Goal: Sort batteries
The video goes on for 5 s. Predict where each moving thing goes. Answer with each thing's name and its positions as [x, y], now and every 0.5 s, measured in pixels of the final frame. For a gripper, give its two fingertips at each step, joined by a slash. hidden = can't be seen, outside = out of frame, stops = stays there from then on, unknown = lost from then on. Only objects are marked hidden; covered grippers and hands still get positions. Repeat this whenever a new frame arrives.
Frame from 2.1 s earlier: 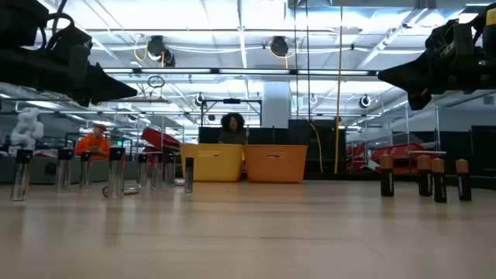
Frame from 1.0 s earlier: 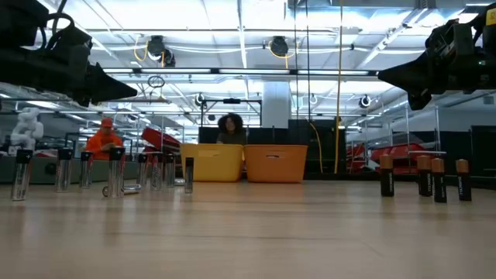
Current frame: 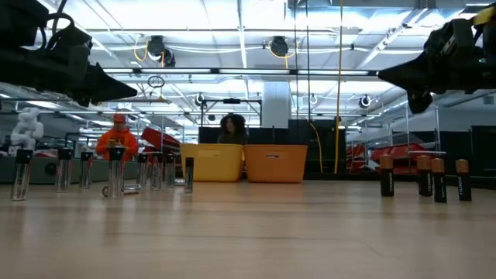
robot's left gripper: [136, 94]/[136, 94] [136, 94]/[136, 94] [136, 92]/[136, 92] [138, 82]/[138, 82] [138, 79]/[138, 79] [136, 75]/[136, 74] [142, 45]/[142, 44] [148, 58]/[146, 53] [154, 75]/[152, 65] [164, 80]/[163, 74] [166, 76]/[165, 71]
robot's right gripper: [379, 77]/[379, 77] [378, 96]/[378, 96] [372, 73]/[372, 73] [371, 75]/[371, 75] [370, 81]/[370, 81] [373, 52]/[373, 52] [360, 47]/[360, 47] [317, 49]/[317, 54] [312, 78]/[312, 86] [377, 135]/[376, 134] [389, 160]/[389, 157]

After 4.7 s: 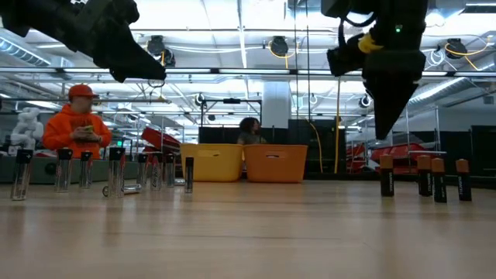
robot's left gripper: [166, 76]/[165, 70] [166, 77]/[164, 72] [166, 77]/[164, 72] [166, 77]/[165, 72] [176, 91]/[178, 88] [198, 73]/[199, 70] [200, 72]/[199, 67] [187, 49]/[177, 39] [194, 18]/[186, 6] [196, 31]/[189, 21] [193, 38]/[187, 28]
robot's right gripper: [383, 139]/[382, 137] [397, 176]/[397, 171] [383, 185]/[384, 182] [332, 169]/[333, 169] [267, 120]/[269, 120] [269, 113]/[274, 116] [269, 87]/[279, 90] [318, 95]/[317, 101] [368, 134]/[362, 136] [394, 177]/[379, 171] [390, 196]/[384, 192]

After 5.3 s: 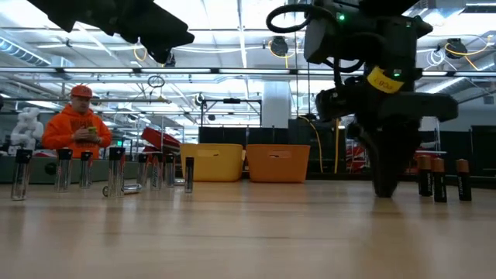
black and copper battery: [384, 175] [272, 139] hidden hidden hidden hidden hidden hidden hidden hidden hidden
robot's left gripper: [193, 38]/[187, 28] [192, 44]/[186, 35] [192, 57]/[188, 50] [178, 86]/[174, 81] [161, 111]/[158, 107] [196, 115]/[189, 115] [184, 130]/[173, 131] [180, 152]/[167, 152] [181, 165]/[170, 166] [177, 166]/[168, 167] [173, 166]/[170, 166]
robot's right gripper: [376, 192]/[375, 191] [265, 146]/[266, 145] [267, 144]/[275, 142] [263, 88]/[269, 91] [265, 88]/[273, 93] [262, 90]/[271, 93] [278, 106]/[287, 106] [283, 102]/[292, 103] stops

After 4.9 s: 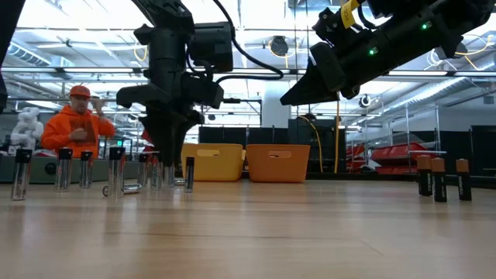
silver and black battery: [171, 170] [194, 133] hidden hidden hidden hidden hidden hidden hidden hidden hidden
slim silver and black battery: [166, 172] [166, 172] [166, 172] [166, 172] [166, 172] [166, 172] [166, 172] [166, 172] [166, 172] [190, 122] hidden
robot's left gripper: [173, 166]/[170, 167] [196, 125]/[194, 125] [201, 116]/[202, 118] [169, 119]/[155, 115] [181, 125]/[167, 127] [172, 140]/[164, 141] [168, 154]/[162, 156] [165, 172]/[160, 174] [170, 172]/[169, 172] [212, 96]/[212, 96] [205, 110]/[207, 110]

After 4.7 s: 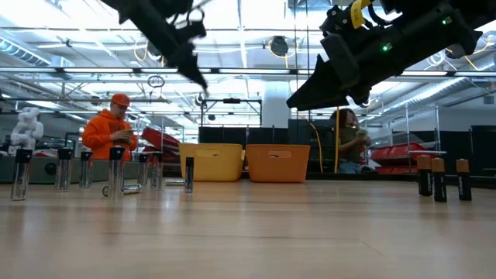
robot's left gripper: [205, 87]/[206, 88] [202, 108]/[202, 107] [181, 121]/[176, 119] [148, 144]/[137, 144] [148, 164]/[136, 165] [149, 172]/[145, 172] [181, 128]/[178, 127] [205, 113]/[206, 116] [197, 95]/[191, 90] [169, 114]/[157, 111] [163, 158]/[150, 159]
robot's right gripper: [289, 104]/[298, 107] [289, 104]/[298, 107] [285, 95]/[293, 100] stops

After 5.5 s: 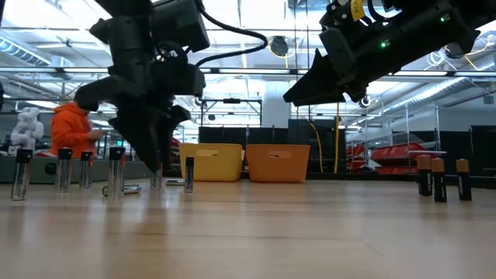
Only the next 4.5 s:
silver and black battery: [157, 171] [173, 145] hidden hidden hidden hidden hidden hidden hidden hidden
slim silver and black battery: [189, 175] [189, 175] [189, 175] [189, 175] [189, 175] [189, 175] [198, 135] [214, 96] hidden hidden
robot's left gripper: [167, 170]/[158, 171] [200, 108]/[198, 108] [210, 100]/[212, 103] [195, 108]/[191, 104] [192, 136]/[181, 136] [203, 171]/[191, 176] [220, 105]/[219, 106] [219, 109]/[219, 109] [203, 80]/[200, 77] [110, 120]/[88, 117]

